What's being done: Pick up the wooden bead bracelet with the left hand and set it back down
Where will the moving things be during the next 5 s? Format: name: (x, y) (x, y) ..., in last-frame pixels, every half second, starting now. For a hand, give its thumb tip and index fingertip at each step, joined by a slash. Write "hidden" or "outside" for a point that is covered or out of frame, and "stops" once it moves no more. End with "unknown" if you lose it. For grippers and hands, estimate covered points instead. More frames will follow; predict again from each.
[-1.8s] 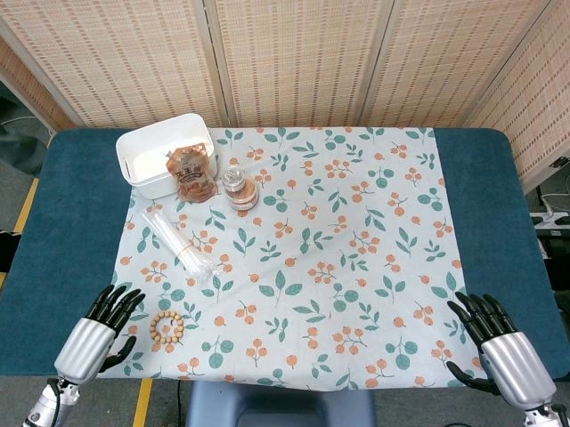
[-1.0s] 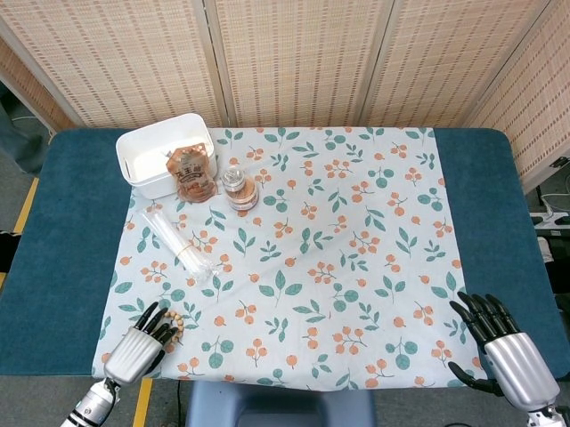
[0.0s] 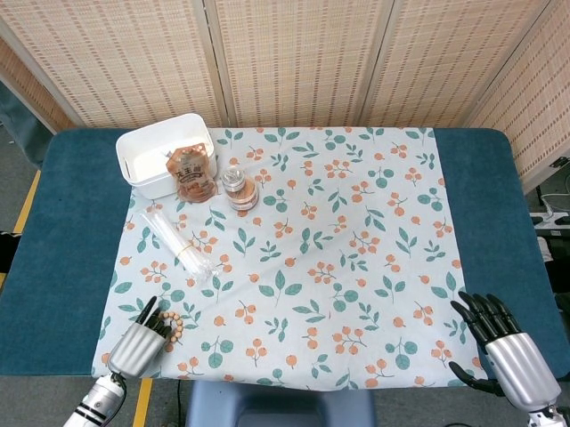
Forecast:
wooden bead bracelet: (167, 326) (162, 325) (158, 301) (161, 258) (160, 238) (147, 224) (141, 221) (137, 217) (132, 221) stops
left robot hand: (165, 341)/(171, 329) (163, 330)/(172, 315) (159, 302)/(167, 286) (159, 259)/(162, 247) (161, 240)/(161, 228) (153, 231)/(150, 222) (146, 226)/(153, 226) (134, 219)/(148, 223) (126, 215)/(146, 224) stops

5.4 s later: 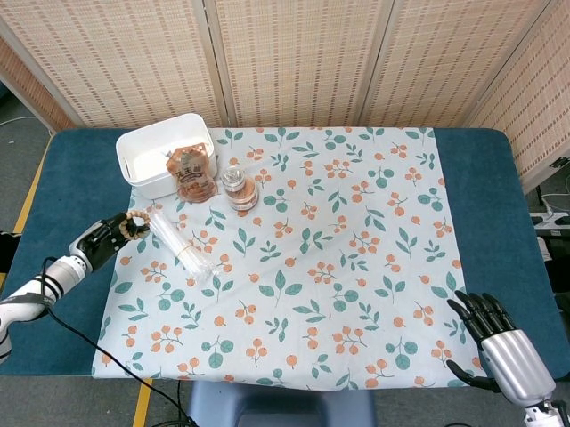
wooden bead bracelet: (134, 224) (137, 223) (142, 225) (145, 223) (146, 228) (145, 231) (148, 234) (151, 236) stops
left robot hand: (126, 216)/(149, 228) (133, 219)/(152, 228) (139, 221)/(159, 227) (139, 218)/(163, 226) (140, 223)/(161, 232) (135, 223)/(159, 234) (142, 228)/(163, 237) (148, 231)/(167, 240) (149, 230)/(169, 242) (147, 233)/(167, 241) (141, 234)/(170, 243)

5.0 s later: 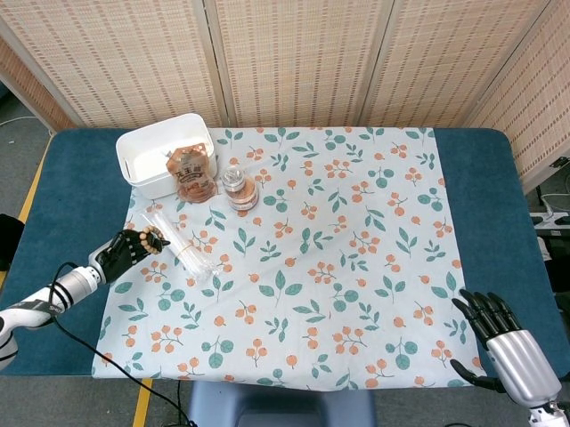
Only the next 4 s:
wooden bead bracelet: (152, 240) (153, 240) (154, 242) (153, 242) (150, 245) (146, 249) (155, 265) (164, 291) (166, 305)
left robot hand: (141, 234)/(170, 243) (139, 225)/(171, 243) (145, 232)/(171, 244) (147, 236)/(171, 245) (150, 244)/(173, 250) (152, 254)/(175, 257) (157, 280)/(174, 275) (156, 312)/(169, 302) (154, 318)/(167, 292)

